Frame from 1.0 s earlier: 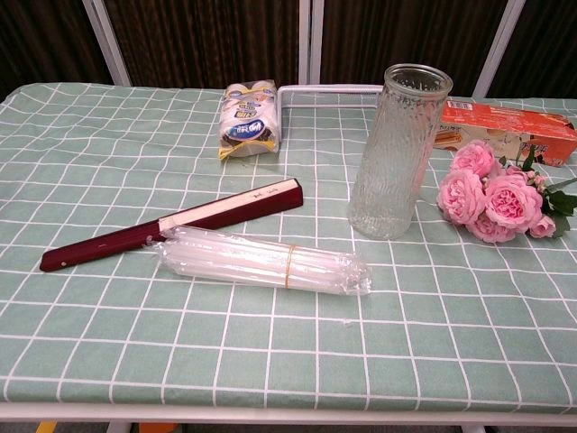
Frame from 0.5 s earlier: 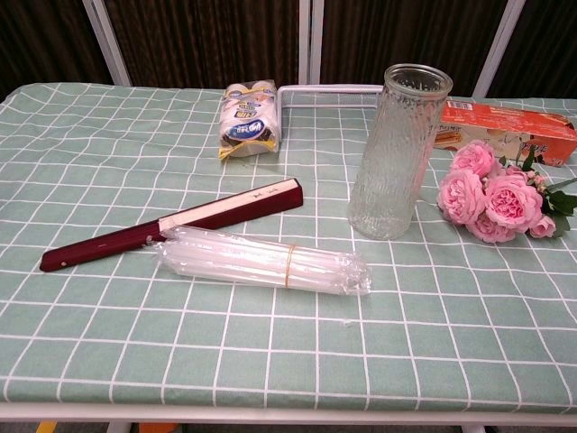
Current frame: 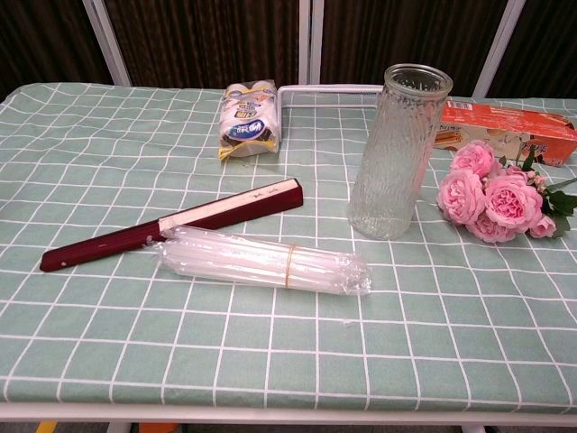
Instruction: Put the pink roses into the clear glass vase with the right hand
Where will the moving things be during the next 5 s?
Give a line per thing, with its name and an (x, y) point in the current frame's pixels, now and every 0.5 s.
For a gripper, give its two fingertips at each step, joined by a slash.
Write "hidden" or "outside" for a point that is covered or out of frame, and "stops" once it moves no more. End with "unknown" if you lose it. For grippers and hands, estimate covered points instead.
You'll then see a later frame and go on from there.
pink rose bouquet: (508, 192) (508, 192) (508, 192) (508, 192) (507, 192) (527, 196) (548, 149) (562, 48) (553, 8) (511, 3) (483, 5)
right gripper: outside outside (555, 129)/(575, 208) (502, 148)/(563, 229) (491, 155)/(540, 235) (508, 157)/(532, 200) (538, 122)/(558, 154) outside outside outside outside

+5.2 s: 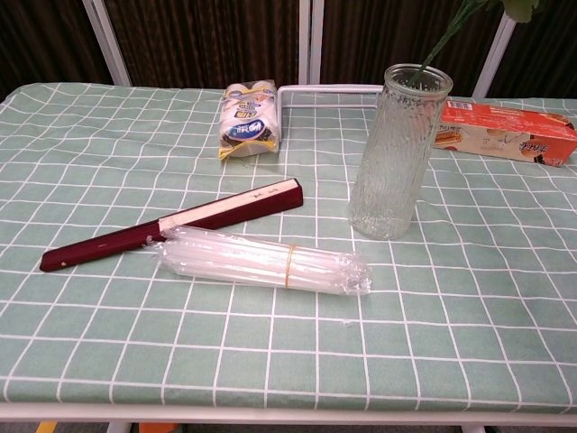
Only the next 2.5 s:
pink rose bouquet: (478, 7) (458, 20) (444, 39) (427, 46) stops
right gripper: outside (472, 0)/(487, 0) (439, 11)/(455, 25) (409, 8)/(471, 27) outside outside

